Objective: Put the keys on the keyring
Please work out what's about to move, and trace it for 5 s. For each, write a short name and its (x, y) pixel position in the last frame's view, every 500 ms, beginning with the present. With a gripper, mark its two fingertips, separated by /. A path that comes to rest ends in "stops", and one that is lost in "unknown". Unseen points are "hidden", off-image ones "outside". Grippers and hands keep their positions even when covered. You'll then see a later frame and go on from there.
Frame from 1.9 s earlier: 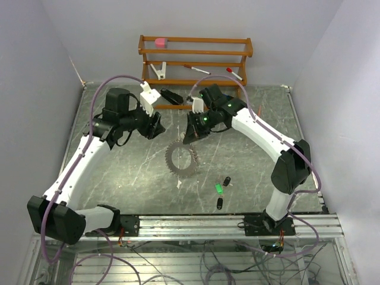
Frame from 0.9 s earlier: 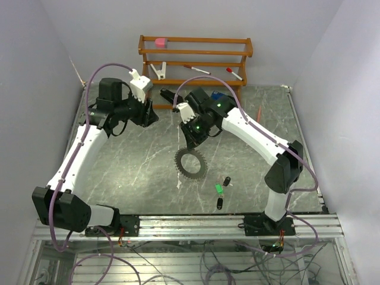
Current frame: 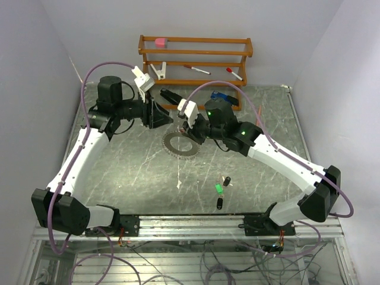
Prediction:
large metal keyring disc: (181, 144) (175, 148) (172, 154) (170, 157) (169, 160) (169, 162) (169, 162) (169, 162) stops
key with red tag: (182, 130) (178, 134) (175, 139) (173, 142) (173, 144) (173, 146) stops
robot's left gripper: (169, 113)/(173, 120) (172, 122)/(174, 132) (174, 128)/(172, 141) (174, 133)/(172, 142) (173, 137)/(172, 143) (174, 144)/(172, 148) (172, 142)/(171, 144) (174, 139)/(172, 144) (177, 137)/(173, 146) (180, 141)/(175, 152) (177, 144)/(173, 152)
robot's right gripper: (182, 133)/(183, 132) (178, 136)/(178, 135) (176, 142)/(176, 141) (172, 146)/(173, 145) (173, 147)/(173, 146) (173, 149)/(173, 148) stops

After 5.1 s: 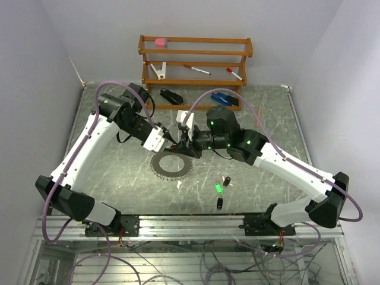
large metal keyring disc: (172, 164) (171, 164) (172, 162) (171, 163) (170, 163) (170, 159) (169, 155) (169, 154) (169, 154) (170, 155) (175, 153)
robot's left gripper: (177, 145)/(172, 152) (175, 144)/(172, 150) (174, 144)/(173, 146) (174, 144)/(174, 144) (172, 144)/(172, 144) (173, 140)/(172, 142) (173, 134)/(172, 137) (175, 136)/(174, 139) (175, 138)/(174, 141) (174, 140)/(174, 140) (171, 142)/(171, 142)
robot's right gripper: (173, 151)/(174, 150) (173, 150)/(174, 149) (174, 150)/(174, 149) (174, 151)/(174, 150) (173, 150)/(174, 149) (174, 146)/(174, 145) (175, 142)/(176, 141) (175, 142)/(175, 141) (173, 143)/(174, 142) (173, 144)/(174, 143) (175, 145)/(177, 141)

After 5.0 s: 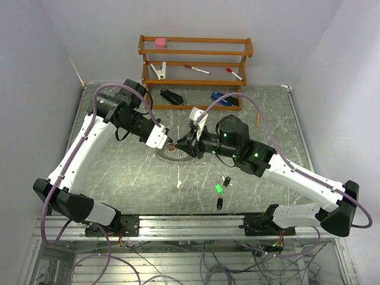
large metal keyring disc: (175, 153) (167, 158) (168, 156) (172, 156) (170, 155) (169, 153) (173, 150) (173, 151) (174, 150) (176, 150) (177, 148)
key with red tag: (171, 148) (168, 151) (168, 149) (169, 146) hidden (170, 145) (170, 143) (171, 143) (173, 142) (174, 141) (176, 141)
robot's left gripper: (172, 142)/(172, 142) (171, 143)/(171, 143) (170, 143)/(170, 143) (170, 142)/(170, 142) (171, 140)/(171, 140) (172, 138)/(172, 138) (172, 137)/(172, 137) (172, 137)/(172, 137) (173, 135)/(172, 137) (173, 129)/(172, 132) (173, 124)/(170, 135)
robot's right gripper: (175, 145)/(177, 142) (173, 147)/(174, 144) (170, 148)/(170, 147) (168, 147)/(168, 146) (170, 143)/(170, 142) (173, 139)/(176, 134) (172, 139)/(172, 138) (172, 139)/(172, 138) (173, 138)/(174, 137) (176, 136)/(176, 135) (177, 135)/(177, 134)

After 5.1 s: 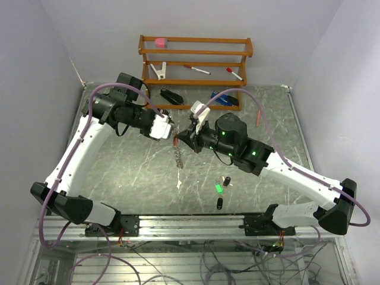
large metal keyring disc: (178, 148) (177, 146) (176, 146) (175, 146) (176, 144) (174, 145) (175, 143) (173, 145) stops
key with red tag: (176, 141) (176, 138) (176, 137) (176, 135) (177, 135) (178, 134) (176, 130) (174, 132) (173, 128) (173, 127) (172, 131)
robot's left gripper: (173, 123)/(169, 135) (174, 127)/(171, 139) (175, 129)/(174, 130) (174, 130)/(174, 130) (175, 129)/(175, 129) (174, 129)/(174, 129) (171, 129)/(171, 129) stops
robot's right gripper: (177, 135)/(178, 134) (178, 134)/(179, 133) (177, 132)/(178, 131) (177, 129)/(177, 129) (178, 126)/(179, 126) (178, 126)/(178, 125) (174, 127)/(174, 126) (173, 127)/(174, 127) (172, 130)/(172, 130) (172, 131)/(172, 131) (189, 121)/(196, 117)

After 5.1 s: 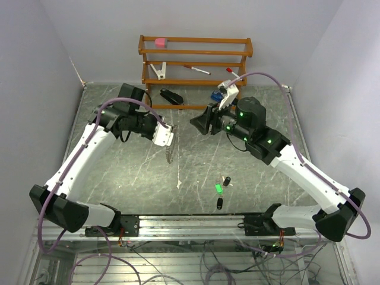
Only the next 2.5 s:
large metal keyring disc: (171, 145) (172, 145) hidden hidden hidden (158, 160)
key with red tag: (172, 132) hidden (154, 149) (155, 158) (158, 170) (159, 178)
robot's left gripper: (170, 130)/(170, 130) (166, 129)/(166, 129) (154, 137)/(154, 137) (154, 156)/(154, 156) (157, 150)/(154, 162) (134, 114)/(147, 129)
robot's right gripper: (191, 120)/(199, 116) (196, 131)/(204, 128) (189, 137)/(198, 134) (185, 145)/(200, 143) (192, 142)/(209, 141) (209, 131)/(230, 134)

